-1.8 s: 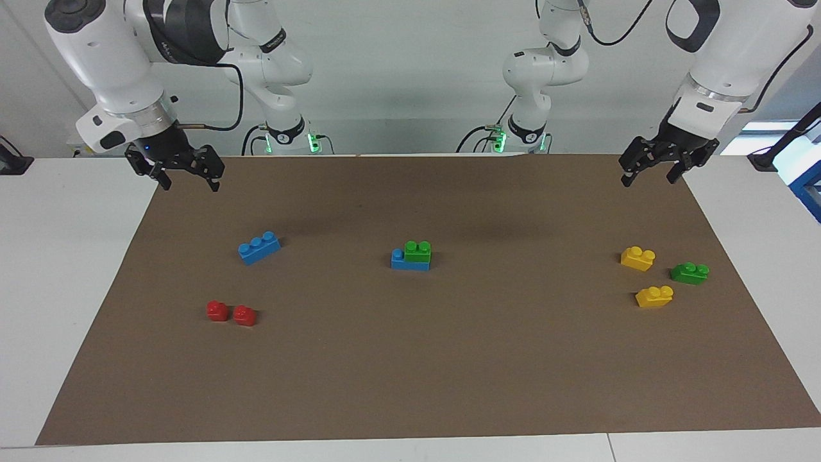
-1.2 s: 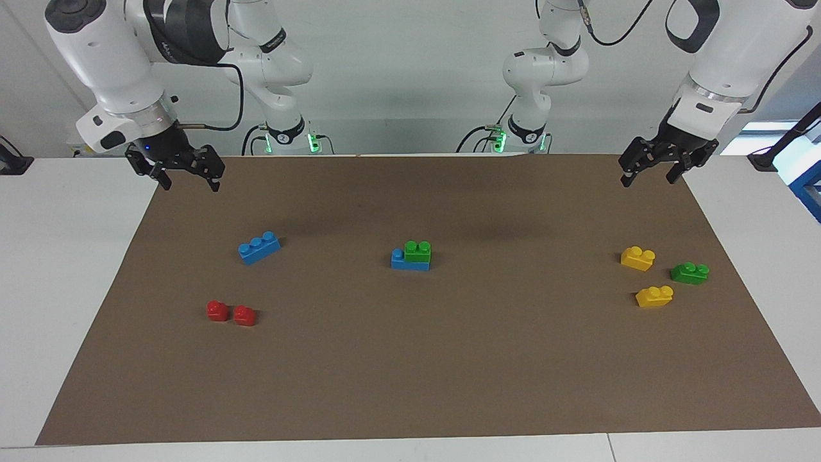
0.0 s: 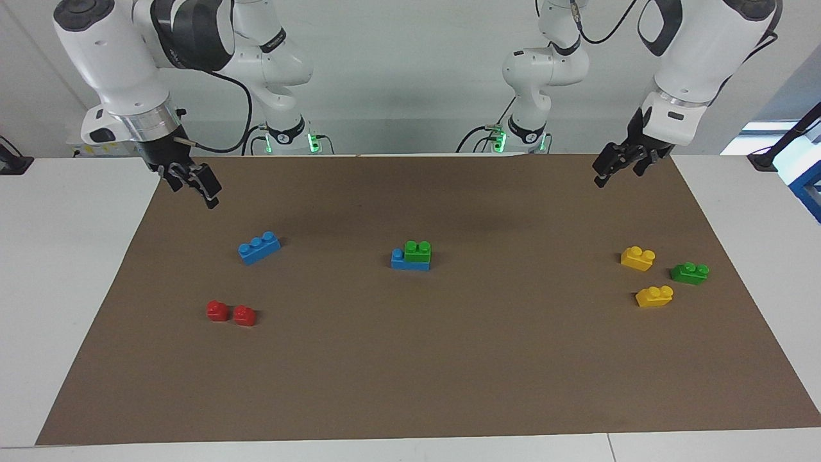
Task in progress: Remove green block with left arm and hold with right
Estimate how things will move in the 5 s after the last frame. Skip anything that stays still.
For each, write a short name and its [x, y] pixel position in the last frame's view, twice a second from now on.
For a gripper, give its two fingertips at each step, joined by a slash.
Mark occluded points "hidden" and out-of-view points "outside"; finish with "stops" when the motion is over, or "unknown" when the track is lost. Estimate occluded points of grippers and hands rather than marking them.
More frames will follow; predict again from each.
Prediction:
robot's left gripper: [605, 183]/[640, 172] [573, 189]/[593, 166] [547, 197]/[554, 169] [534, 201]/[536, 173] [510, 203]/[512, 176] [485, 214]/[483, 187] [468, 229]/[464, 200] [461, 245]/[456, 215] [458, 248]/[450, 219] [448, 252]/[440, 222] [438, 257]/[430, 228]
robot's right gripper: [178, 190]/[213, 204] [218, 180]/[222, 210] [263, 171]/[263, 203] [283, 175]/[283, 206] [300, 184]/[304, 211] [310, 194]/[313, 220] [340, 197]/[344, 225] [343, 207]/[345, 237] [352, 220]/[352, 250] [364, 230]/[364, 260] [381, 238]/[381, 268]

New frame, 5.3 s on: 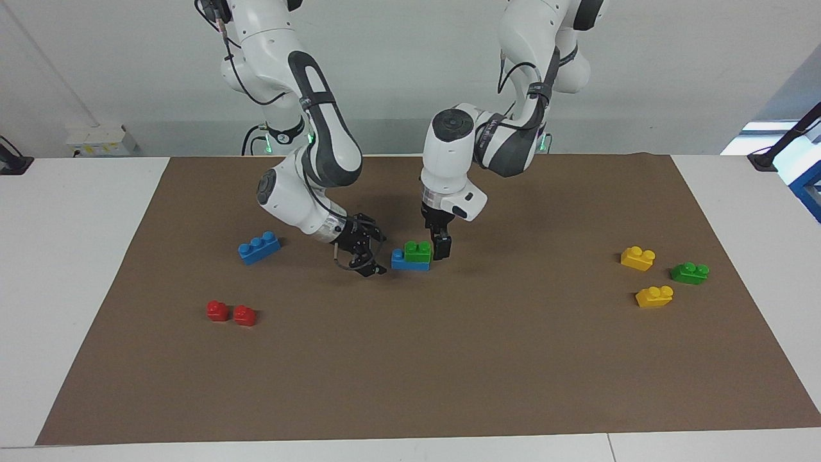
robot's left gripper: [438, 259]/[429, 230] [437, 261]/[427, 233] [432, 262]/[422, 233] [429, 262]/[419, 233] [428, 263]/[418, 234] [428, 262]/[418, 234] [427, 263]/[418, 235] [424, 267]/[415, 239] [422, 266]/[416, 248] [423, 264]/[419, 253] [427, 256]/[423, 245]
robot's right gripper: [385, 242]/[385, 271] [393, 246]/[393, 275] [403, 247]/[403, 276] [405, 249]/[406, 276] [403, 255]/[402, 277] [404, 261]/[404, 273] stops

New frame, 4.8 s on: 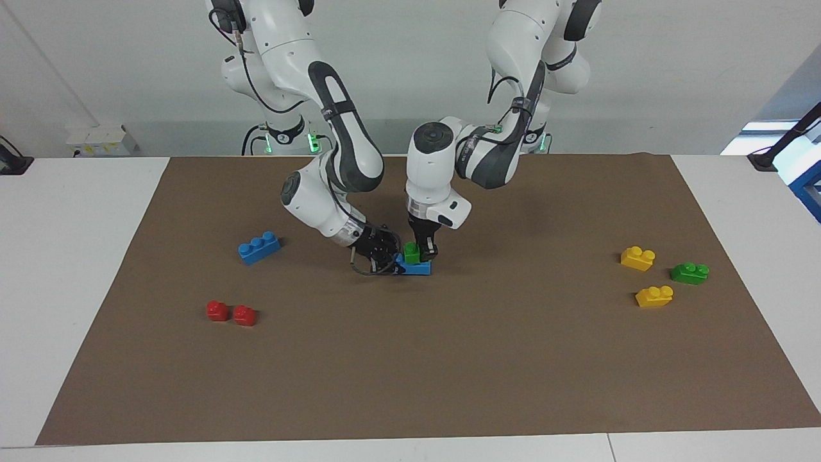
green block: [417, 252] [430, 237] [478, 239] [524, 252] [569, 263] [592, 271] [588, 278] stops
long blue block: [412, 264] [409, 266] [401, 268] [364, 270] [315, 270] [276, 270] [281, 271] stops
robot's left gripper: [424, 261]/[420, 250] [437, 246]/[433, 235] [486, 247]/[482, 235] [555, 268]/[553, 256] [592, 276]/[592, 264] [598, 282]/[599, 271] [592, 288]/[594, 278] [591, 294]/[599, 269] [611, 291]/[623, 267] [625, 254]/[658, 239] [633, 182]/[671, 171]
robot's right gripper: [405, 261]/[404, 272] [403, 262]/[402, 273] [395, 264]/[394, 276] [340, 269]/[340, 281] [292, 268]/[293, 279] [268, 269]/[268, 280] [273, 270]/[274, 281] [275, 272]/[275, 282] [276, 272]/[276, 283] [281, 266]/[282, 289] [281, 258]/[282, 285]

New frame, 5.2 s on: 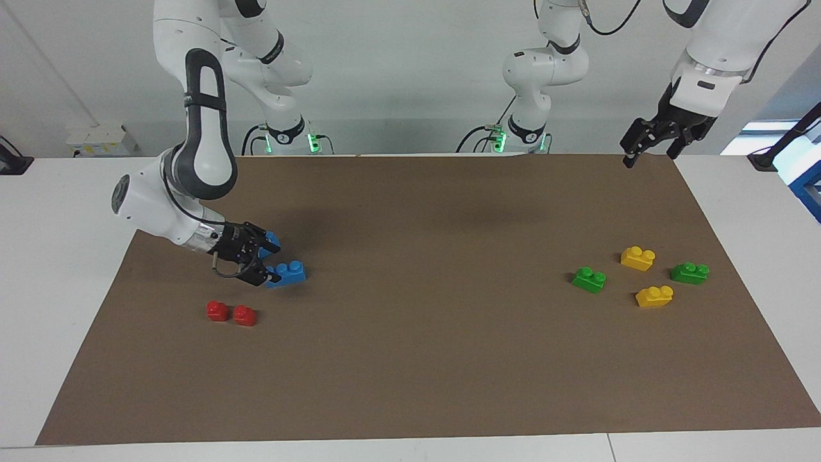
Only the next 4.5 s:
robot's right gripper: [279, 253]/[280, 280] [254, 250]/[264, 273] [238, 253]/[256, 270] [216, 255]/[243, 266] [203, 238]/[241, 241] [201, 207]/[243, 206] [186, 188]/[230, 189] [185, 182]/[229, 184] stops

